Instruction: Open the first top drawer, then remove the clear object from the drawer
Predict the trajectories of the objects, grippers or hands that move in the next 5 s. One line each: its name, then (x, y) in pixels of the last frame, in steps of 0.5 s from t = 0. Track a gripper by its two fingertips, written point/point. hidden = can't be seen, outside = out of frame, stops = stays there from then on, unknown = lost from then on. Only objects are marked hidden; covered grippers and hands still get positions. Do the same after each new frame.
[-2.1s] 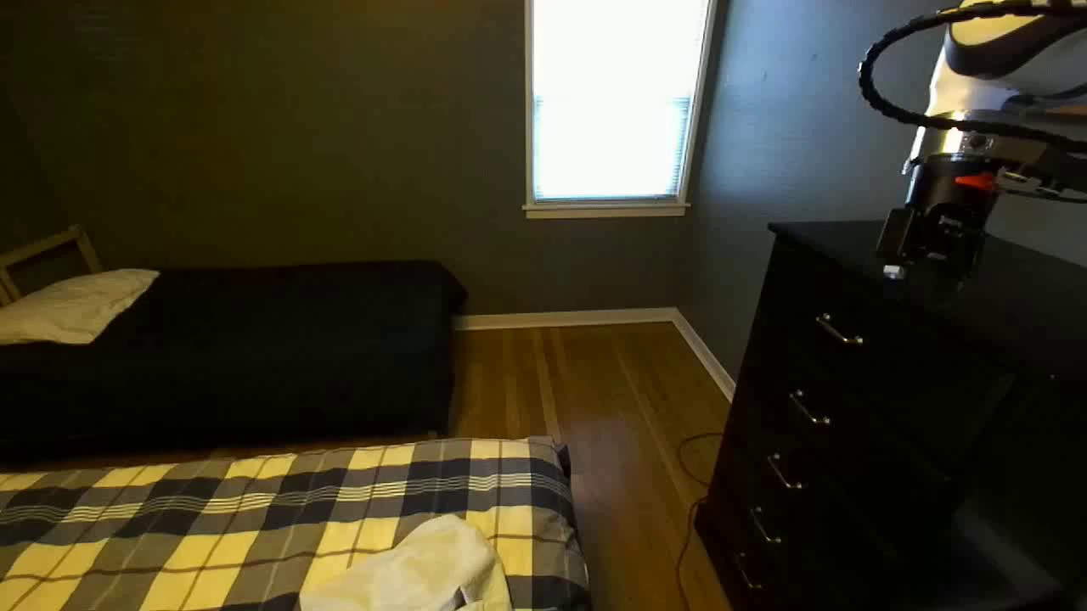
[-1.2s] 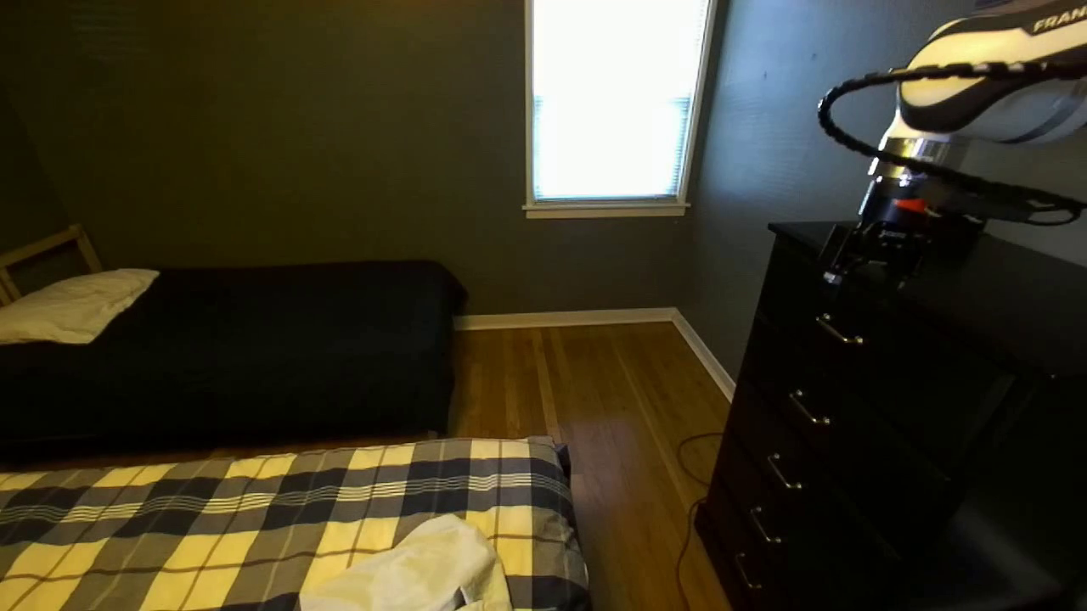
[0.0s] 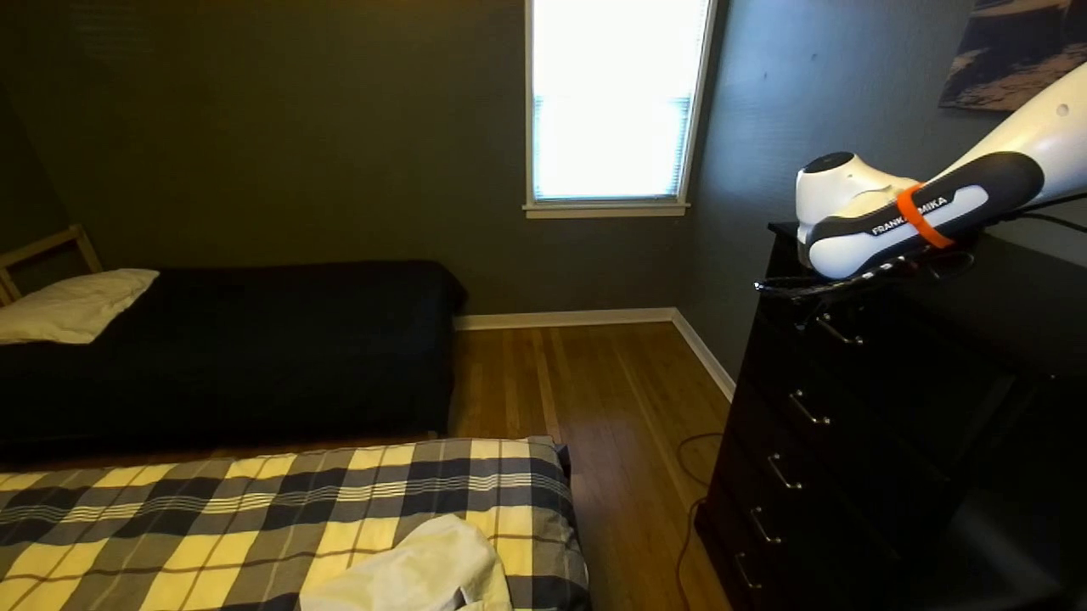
gripper: (851, 319)/(807, 334) (843, 328)/(801, 343) (840, 328)/(801, 345) (838, 337)/(799, 354) (832, 337)/(794, 356) (828, 337)/(792, 359) (828, 337)/(793, 362) (790, 362)/(755, 387) (778, 360)/(737, 378) (810, 319)/(762, 328) (823, 313)/(775, 321)

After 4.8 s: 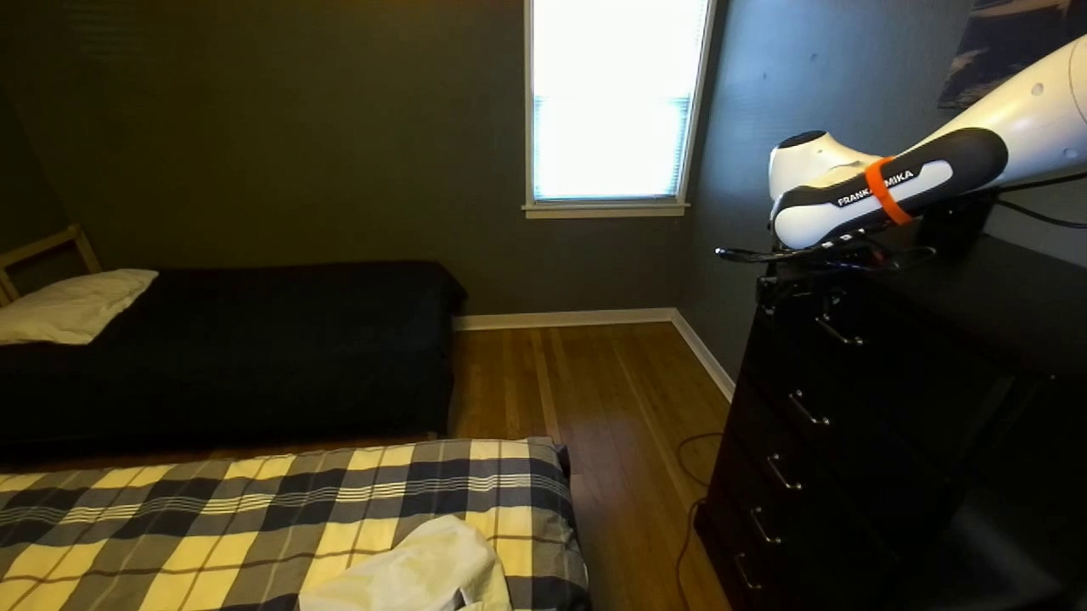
black drawer with metal handle: (866, 346) (866, 346) (866, 346) (866, 346) (866, 346) (862, 348) (859, 349) (842, 351) (812, 353) stops
gripper: (826, 312)/(777, 321) (827, 311)/(780, 320) (839, 315)/(794, 325) (840, 329)/(799, 340) (838, 336)/(798, 347) (835, 336)/(796, 348) (825, 337)/(787, 350) (790, 339)/(754, 355) (732, 341)/(699, 364) (741, 326)/(707, 353) (744, 296)/(703, 319)

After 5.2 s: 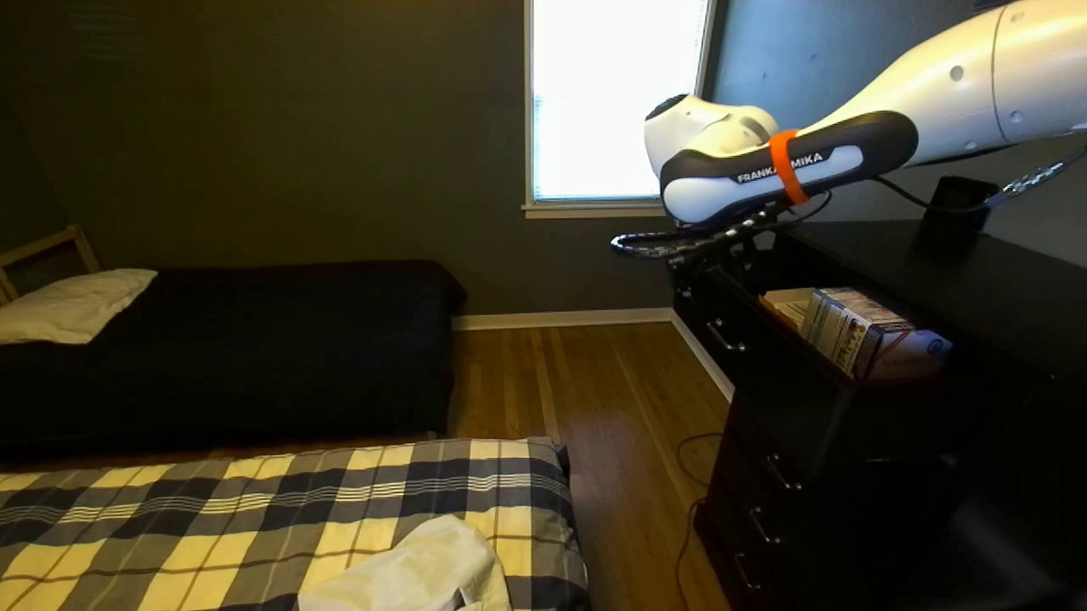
gripper: (743, 280)/(698, 300) (747, 243)/(695, 251) (764, 233)/(715, 226) (800, 236)/(754, 223) (810, 264)/(765, 252) (800, 305)/(758, 292) (803, 330)/(761, 318) (806, 334)/(764, 323) (808, 330)/(766, 321) (807, 337)/(767, 328) (795, 341)/(773, 336)

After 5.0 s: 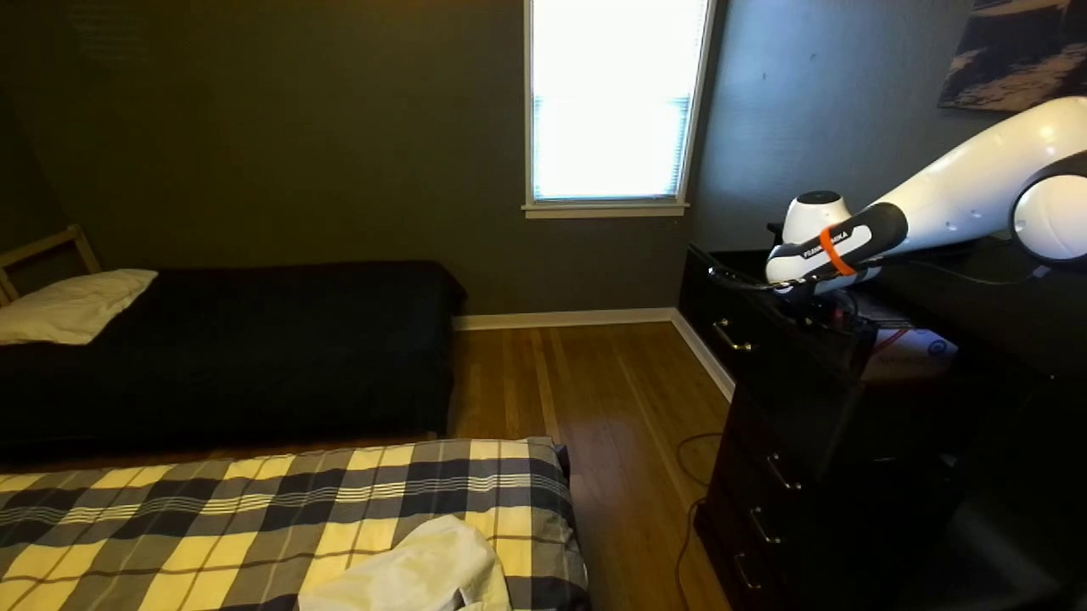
gripper: (795, 341)/(773, 336) (779, 310)/(757, 304) (784, 284)/(761, 279) (793, 292)/(769, 288) (800, 303)/(762, 296) (798, 313)/(755, 303) (790, 315)/(749, 306) (776, 317)/(751, 311) (776, 315)/(747, 308) (770, 308)/(749, 302) (798, 240)/(775, 234)

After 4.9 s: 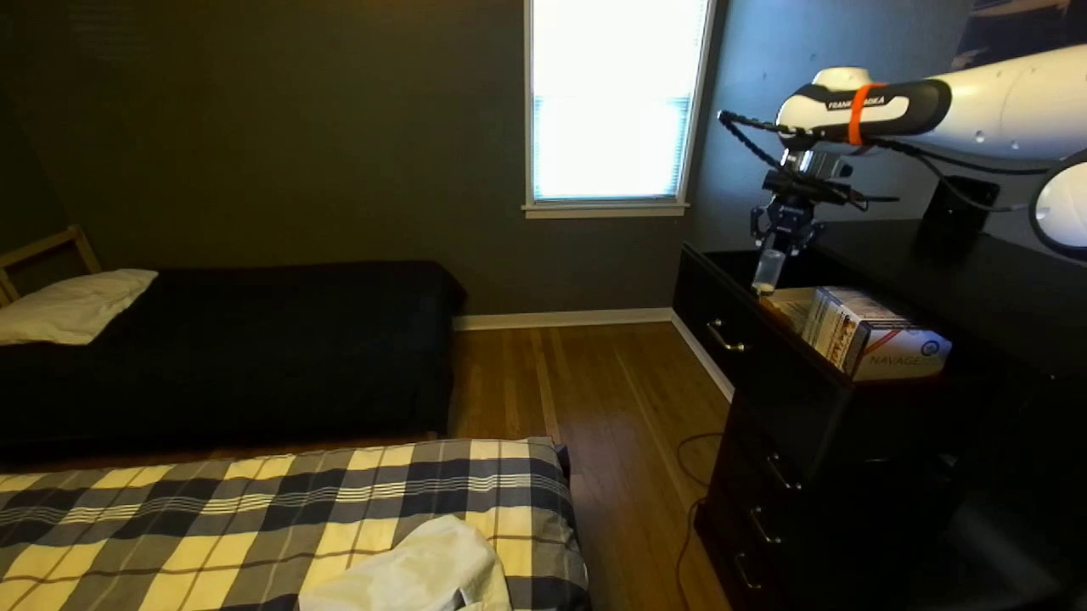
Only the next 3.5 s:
small clear glass: (769, 270) (827, 206) (890, 194) (923, 193) (914, 217) (904, 243) stops
gripper: (785, 265)/(762, 259) (846, 190)/(823, 183) (917, 185)/(895, 177) (943, 184)/(923, 175) (932, 213)/(913, 204) (922, 235)/(903, 228) (923, 238)/(901, 229) (914, 227)/(877, 213)

